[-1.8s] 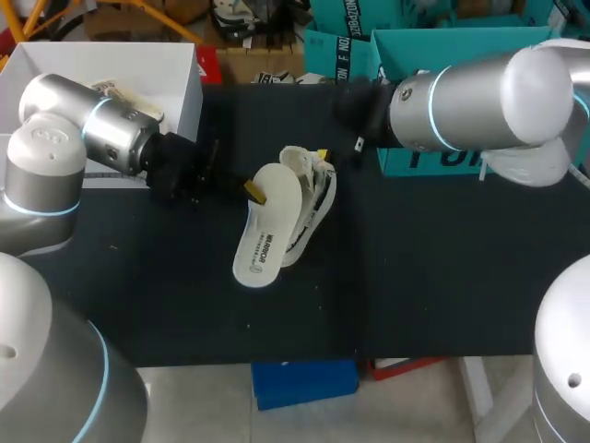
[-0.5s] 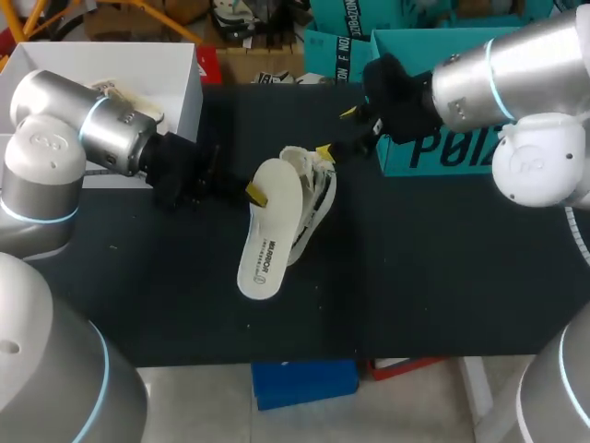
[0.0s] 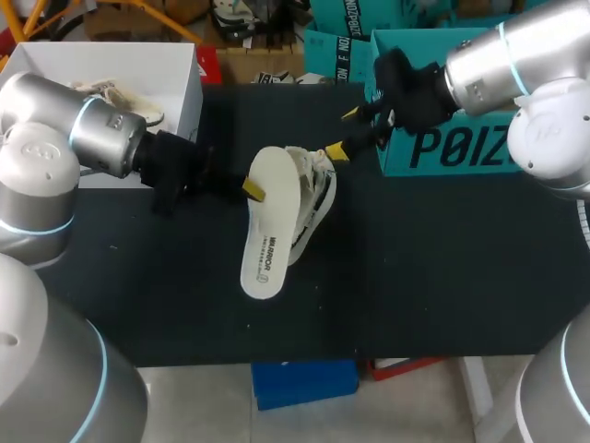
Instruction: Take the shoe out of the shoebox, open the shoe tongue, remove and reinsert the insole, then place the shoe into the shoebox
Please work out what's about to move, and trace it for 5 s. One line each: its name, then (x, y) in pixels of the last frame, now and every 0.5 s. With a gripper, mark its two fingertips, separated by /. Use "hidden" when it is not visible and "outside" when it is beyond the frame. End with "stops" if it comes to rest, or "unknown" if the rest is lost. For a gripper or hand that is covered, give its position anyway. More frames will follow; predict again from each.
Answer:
white insole: (271, 221) (268, 221) (270, 208) (276, 199) (279, 208) (278, 212) (274, 213) (272, 216) (276, 217) (284, 216) (293, 215)
robot's left gripper: (265, 193)/(265, 194) (261, 195)/(260, 196) (260, 182)/(260, 183) (266, 169)/(266, 170) (271, 183)/(271, 184) (275, 184)/(275, 185) (265, 185)/(265, 187) (264, 189)/(264, 191) (266, 191)/(266, 192) (277, 190)/(276, 192) (286, 189)/(286, 190)
robot's right gripper: (328, 153)/(341, 126) (334, 150)/(343, 141) (337, 162)/(344, 156) (333, 165)/(333, 170) (319, 181)/(316, 192) (305, 196)/(306, 208) (302, 186)/(302, 209) (310, 184)/(314, 209) (309, 187)/(314, 206) (303, 189)/(308, 208) (303, 196)/(307, 210)

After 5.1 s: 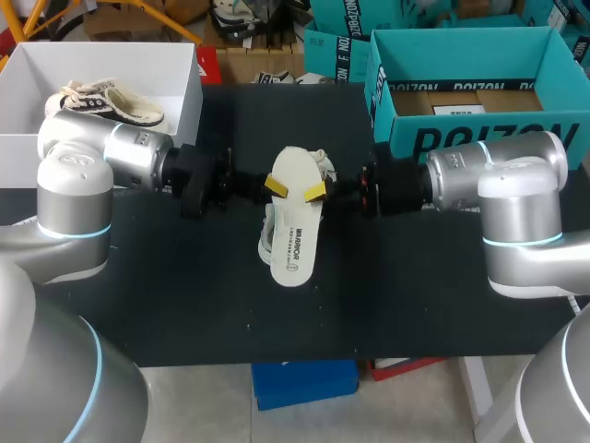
white insole: (296, 215) (296, 216) (296, 217) (297, 216) (297, 218) (298, 220) (297, 224) (266, 226) (250, 224) (245, 226) (244, 228)
robot's left gripper: (288, 189)/(288, 190) (286, 186)/(285, 194) (281, 176)/(278, 202) (269, 195)/(269, 213) (279, 188)/(280, 205) (292, 193)/(292, 201) (294, 201)/(294, 203) (266, 203)/(266, 205) (252, 202)/(252, 204) (250, 207)/(249, 209) (250, 207)/(250, 209)
robot's right gripper: (304, 198)/(307, 210) (306, 205)/(307, 206) (307, 205)/(307, 206) (308, 204)/(308, 205) (308, 206)/(308, 207) (309, 208)/(309, 209) (309, 203)/(312, 213) (324, 199)/(341, 222) (348, 206)/(377, 228) (351, 212)/(383, 233) (371, 214)/(405, 236)

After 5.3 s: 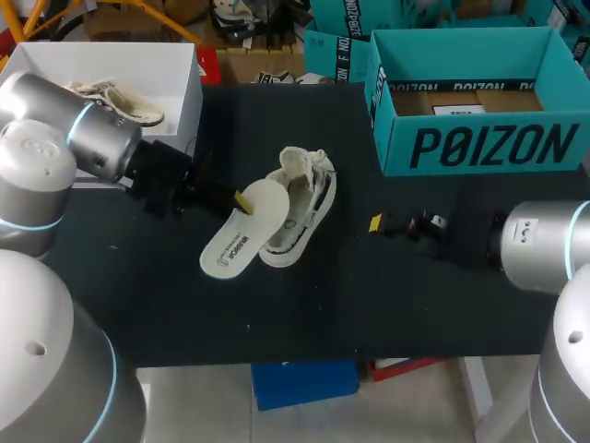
white insole: (246, 228) (246, 234) (252, 231) (257, 228) (265, 226) (275, 222) (277, 220) (283, 215) (285, 211) (281, 218) (282, 218)
robot's left gripper: (253, 208)/(252, 209) (255, 215)/(254, 216) (257, 215)/(256, 217) (268, 212)/(266, 213) (273, 210)/(272, 211) (283, 205)/(281, 207) (282, 204)/(281, 205) (289, 198)/(288, 199) (292, 193)/(291, 194) (297, 189)/(285, 200) (288, 201)/(277, 210)

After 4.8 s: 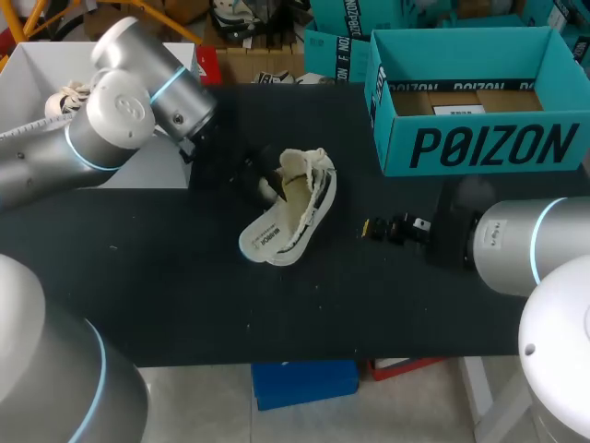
white insole: (281, 218) (283, 219) (286, 214) (288, 210) (290, 206) (289, 208) (290, 208) (291, 207) (292, 203) stops
robot's left gripper: (290, 194)/(279, 204) (289, 209)/(278, 217) (281, 212)/(279, 213) (286, 205)/(284, 206) (289, 199)/(288, 199) (298, 190)/(280, 209) (289, 203)/(274, 216) (277, 210)/(276, 211) (282, 206)/(280, 208) (285, 202)/(283, 203) (289, 205)/(287, 206)

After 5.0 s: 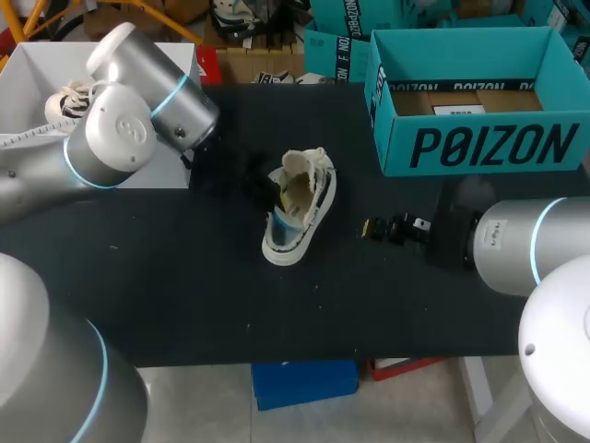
robot's left gripper: (289, 205)/(287, 206) (279, 216)/(277, 217) (288, 211)/(286, 212) (295, 198)/(278, 208) (281, 199)/(261, 211) (262, 215)/(262, 215) (267, 218)/(267, 218) (278, 222)/(278, 222) (281, 223)/(279, 223) (285, 227)/(284, 227) (284, 233)/(284, 233)

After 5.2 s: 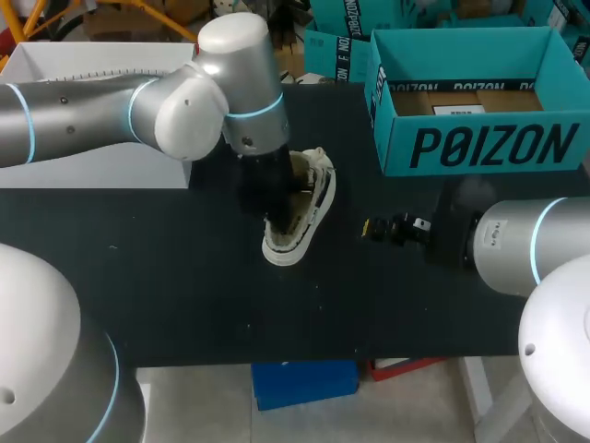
robot's left gripper: (289, 227)/(289, 227) (276, 195)/(268, 196) (250, 181)/(237, 185) (236, 172)/(223, 180) (231, 162)/(223, 171) (260, 148)/(260, 148) (293, 133)/(293, 133) (300, 157)/(300, 157) (295, 172)/(295, 172) (295, 185)/(295, 185) (279, 166)/(279, 166)

